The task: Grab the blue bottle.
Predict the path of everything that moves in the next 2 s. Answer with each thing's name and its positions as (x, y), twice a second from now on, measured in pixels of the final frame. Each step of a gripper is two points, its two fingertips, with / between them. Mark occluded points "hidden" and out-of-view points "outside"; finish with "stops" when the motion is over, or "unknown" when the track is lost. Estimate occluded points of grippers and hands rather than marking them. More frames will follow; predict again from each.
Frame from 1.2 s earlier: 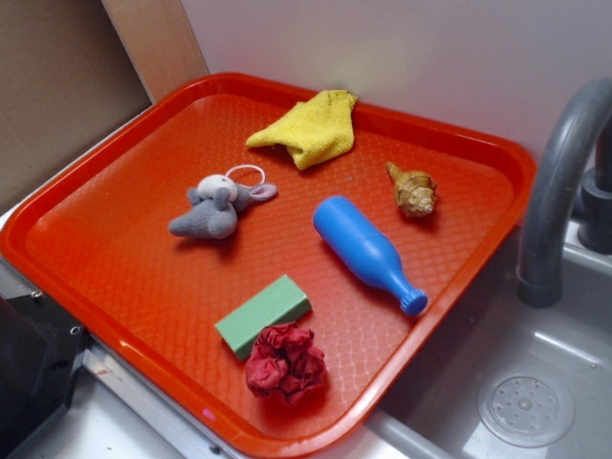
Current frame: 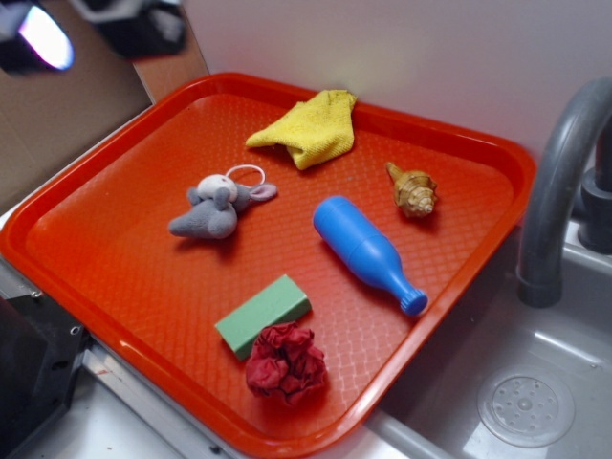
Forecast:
blue plastic bottle: (363, 251) (363, 251) (363, 251) (351, 251) (293, 158)
black robot gripper: (61, 67)/(122, 53) (209, 152)/(276, 137) (317, 231)/(386, 215) (321, 259)/(378, 251) (266, 159)/(319, 160)

